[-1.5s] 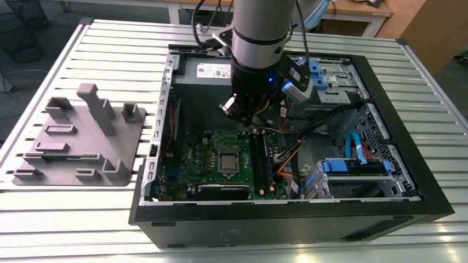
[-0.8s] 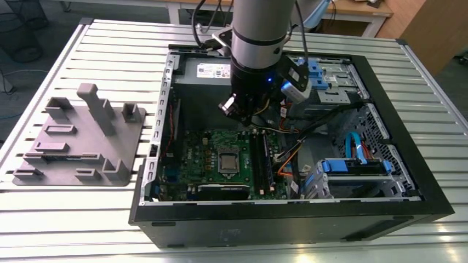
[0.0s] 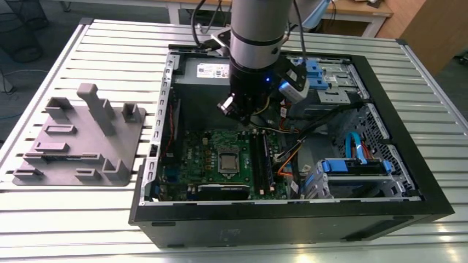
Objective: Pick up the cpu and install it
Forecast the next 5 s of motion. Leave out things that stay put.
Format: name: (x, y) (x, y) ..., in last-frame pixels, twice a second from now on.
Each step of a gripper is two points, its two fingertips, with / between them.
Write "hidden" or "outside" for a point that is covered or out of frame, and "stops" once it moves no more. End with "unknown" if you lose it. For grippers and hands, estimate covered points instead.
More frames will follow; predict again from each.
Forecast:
gripper: (247, 128)/(247, 128) (245, 128)/(245, 128) (245, 129)/(245, 129) (245, 131)/(245, 132) (245, 134)/(245, 134) (246, 137)/(246, 137) (246, 138)/(246, 139) (246, 140)/(246, 140) stops

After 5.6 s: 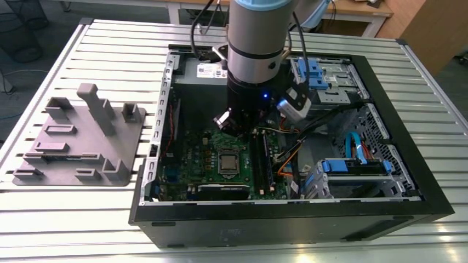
gripper: (247, 145)/(246, 145) (247, 147)/(247, 147) (247, 149)/(247, 149) (247, 150)/(247, 150) (247, 152)/(247, 152) (247, 153)/(247, 154) stops

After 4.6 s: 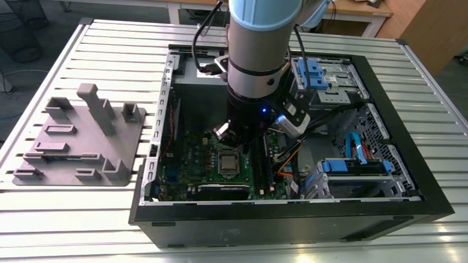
gripper: (247, 156)/(247, 156) (247, 156)/(246, 156) (247, 157)/(246, 157) (247, 159)/(247, 159) (247, 161)/(247, 162) (247, 164)/(247, 164) stops

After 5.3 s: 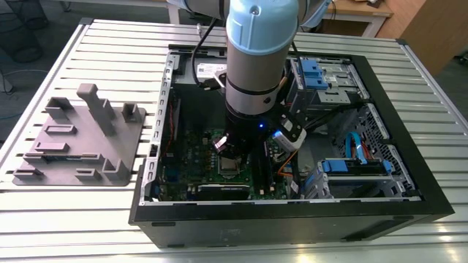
gripper: (245, 167)/(245, 167) (245, 167)/(245, 167) (245, 168)/(245, 168) (245, 169)/(245, 170) (245, 171)/(245, 171) (246, 171)/(245, 171) (246, 173)/(246, 173) (246, 176)/(246, 176) stops

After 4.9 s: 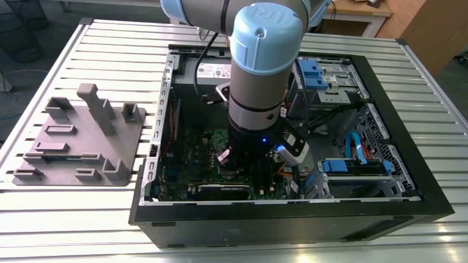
gripper: (248, 178)/(248, 178) (248, 178)/(248, 178) (249, 178)/(249, 178) (249, 177)/(249, 177) (249, 175)/(249, 175) (250, 173)/(250, 173) (249, 173)/(249, 173) (244, 172)/(244, 173) (244, 170)/(243, 170) (244, 167)/(244, 167) (239, 165)/(239, 166)

